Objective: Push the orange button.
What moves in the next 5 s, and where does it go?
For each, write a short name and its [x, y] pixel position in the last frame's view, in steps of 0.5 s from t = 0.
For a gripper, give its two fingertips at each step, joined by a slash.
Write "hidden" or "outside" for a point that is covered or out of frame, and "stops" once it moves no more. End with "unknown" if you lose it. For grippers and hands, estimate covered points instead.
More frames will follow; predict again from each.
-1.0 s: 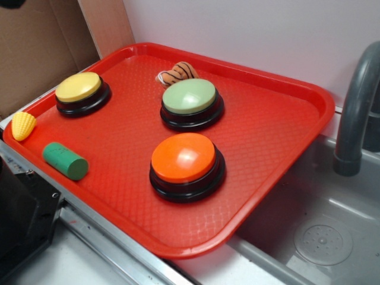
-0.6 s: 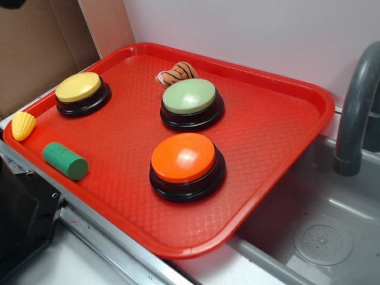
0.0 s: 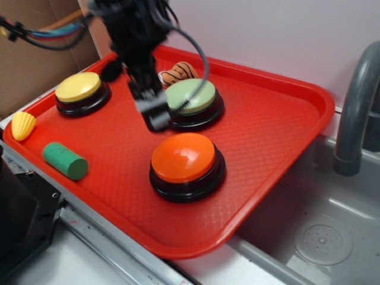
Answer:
robot's right gripper: [143, 82]/[156, 115] [190, 121]/[203, 153] [204, 134]/[222, 169] [202, 136]/[223, 173] [170, 144]/[191, 179] [170, 140]/[191, 174] [168, 122]/[189, 157] [177, 138]/[197, 172] [175, 132]/[195, 164] [161, 94]/[179, 128] [157, 85]/[177, 115]

